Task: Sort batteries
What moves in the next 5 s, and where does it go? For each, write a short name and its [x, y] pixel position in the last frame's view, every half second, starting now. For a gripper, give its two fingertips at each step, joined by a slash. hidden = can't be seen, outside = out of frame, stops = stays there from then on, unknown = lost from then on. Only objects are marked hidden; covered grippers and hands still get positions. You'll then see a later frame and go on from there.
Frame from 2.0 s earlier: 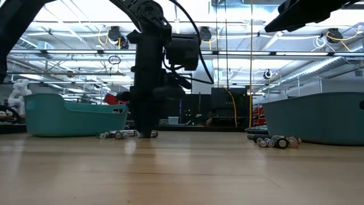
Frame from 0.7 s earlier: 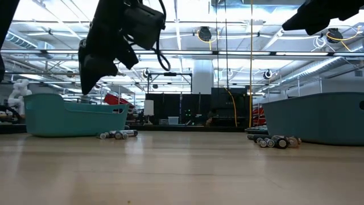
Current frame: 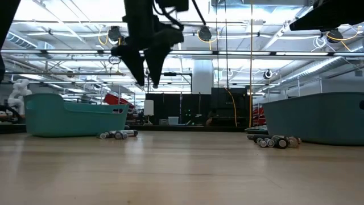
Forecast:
black and silver battery: [129, 133] [129, 133] [129, 133] [130, 133] [132, 134] [138, 123] hidden hidden hidden hidden hidden
robot's left gripper: [142, 87]/[156, 86] [133, 113]/[144, 116] [127, 125]/[136, 131] [129, 134]/[136, 140] [136, 137]/[137, 140] [142, 127]/[141, 128] [115, 87]/[115, 88] [82, 84]/[83, 87] [120, 89]/[129, 88] [109, 104]/[120, 104] [105, 116]/[117, 117]
robot's right gripper: [295, 25]/[292, 27] [285, 3]/[281, 6] [276, 5]/[273, 7] [276, 5]/[273, 7] [276, 5]/[273, 8] [276, 5]/[273, 8] [277, 8]/[274, 11] [278, 12]/[275, 15] stops

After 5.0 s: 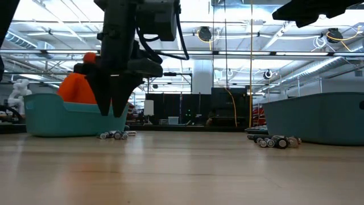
robot's left gripper: [105, 116]/[117, 117] [104, 114]/[102, 118] [109, 114]/[100, 120] [108, 121]/[93, 126] [106, 135]/[90, 141] [95, 144]/[88, 145] [106, 132]/[105, 132] [95, 79]/[95, 80] [89, 75]/[89, 80] [142, 85]/[153, 83] [133, 122]/[140, 126]
robot's right gripper: [277, 13]/[274, 16] [278, 13]/[274, 16] [279, 17]/[275, 20] [279, 17]/[275, 20] [279, 16]/[275, 19] [279, 16]/[275, 19] [279, 16]/[275, 19] [281, 14]/[277, 18] [282, 15]/[277, 19] [281, 19]/[277, 22] [276, 20]/[272, 23]

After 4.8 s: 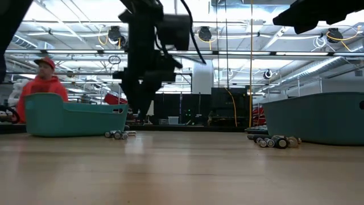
slim silver battery: [129, 133] [129, 133] [130, 134] [111, 122] [89, 108] hidden hidden hidden hidden hidden hidden
robot's left gripper: [136, 113]/[144, 116] [125, 132]/[130, 137] [131, 137]/[131, 137] [126, 115]/[126, 116] [100, 102]/[100, 103] [66, 96]/[66, 99] [112, 83]/[118, 85] [151, 48]/[160, 50] [178, 48]/[184, 47] [173, 34]/[180, 29] [172, 29]/[178, 24]
robot's right gripper: [279, 18]/[275, 21] [275, 23]/[271, 26] [275, 23]/[271, 26] [274, 22]/[271, 25] [282, 19]/[277, 23] [283, 20]/[279, 24] [292, 40]/[285, 42] [260, 55]/[255, 56] [282, 100]/[273, 99] [296, 118]/[273, 113] [308, 140]/[287, 134]

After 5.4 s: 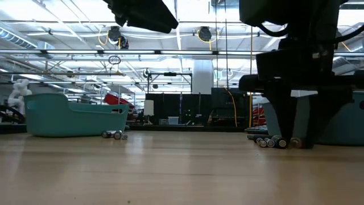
thick copper-top battery: [295, 142] [299, 143] [276, 87] hidden hidden hidden hidden hidden hidden hidden hidden
slim black battery: [255, 137] [255, 137] [255, 137] [255, 137] [255, 137] [255, 137] [255, 137] [255, 137] [253, 137] [250, 137] [249, 123]
robot's left gripper: [171, 29]/[178, 24] [173, 30]/[179, 24] [180, 28]/[188, 21] [183, 38]/[191, 35] [188, 44]/[197, 40] [187, 19]/[196, 16] [170, 33]/[178, 28] [167, 31]/[176, 27] [167, 31]/[176, 27] [166, 35]/[174, 32] [166, 35]/[174, 32]
robot's right gripper: [305, 152]/[286, 146] [304, 159]/[297, 157] [274, 90]/[271, 89] [300, 58]/[298, 58] [326, 91]/[309, 87] [251, 64]/[247, 67] [245, 116]/[246, 116] [255, 133]/[257, 130] [252, 141]/[254, 138] [251, 142]/[251, 141] [251, 131]/[251, 130]

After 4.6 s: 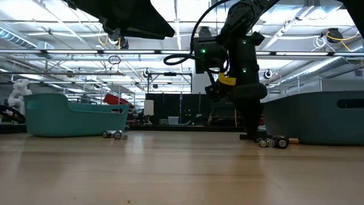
slim black battery: [249, 137] [249, 120] [293, 69] hidden hidden hidden hidden hidden hidden hidden hidden
black battery: [261, 139] [261, 139] [261, 139] [261, 139] [261, 139] [261, 139] [261, 139] [260, 139] [258, 128] [252, 78] [295, 85]
copper and black battery: [289, 140] [289, 140] [289, 140] [289, 140] [289, 140] [289, 140] [289, 140] [288, 140] [282, 139] stops
robot's left gripper: [166, 35]/[174, 32] [165, 35]/[174, 32] [171, 37]/[179, 32] [176, 44]/[185, 39] [182, 45]/[191, 38] [165, 36]/[174, 29] [165, 34]/[174, 27] [164, 35]/[173, 28] [164, 35]/[173, 28] [162, 29]/[171, 19] [160, 27]/[167, 17]
robot's right gripper: [252, 141]/[252, 141] [251, 121]/[250, 121] [293, 73]/[293, 73] [303, 83]/[300, 85] [263, 62]/[252, 65] [253, 115]/[247, 113] [262, 135]/[257, 133] [257, 146]/[253, 143] [250, 139]/[249, 139] [250, 83]/[249, 83] [288, 79]/[285, 79]

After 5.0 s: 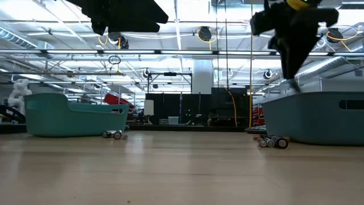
slim copper and black battery: [262, 138] [262, 138] [262, 138] [261, 138] [258, 134] [250, 116] [259, 101] [280, 87] [290, 87] hidden hidden
robot's left gripper: [160, 27]/[167, 17] [163, 31]/[172, 23] [162, 19]/[170, 8] [161, 21]/[169, 11] [160, 24]/[168, 14] [160, 24]/[167, 14] [159, 24]/[167, 15] [159, 25]/[167, 15] [160, 25]/[169, 15] [165, 32]/[175, 22] [169, 40]/[178, 31]
robot's right gripper: [288, 79]/[285, 79] [264, 67]/[259, 68] [251, 109]/[246, 108] [260, 136]/[254, 133] [260, 147]/[257, 145] [251, 137]/[251, 137] [250, 48]/[250, 48] [279, 42]/[279, 42] [286, 80]/[285, 83] [278, 55]/[275, 60] [262, 96]/[254, 95]

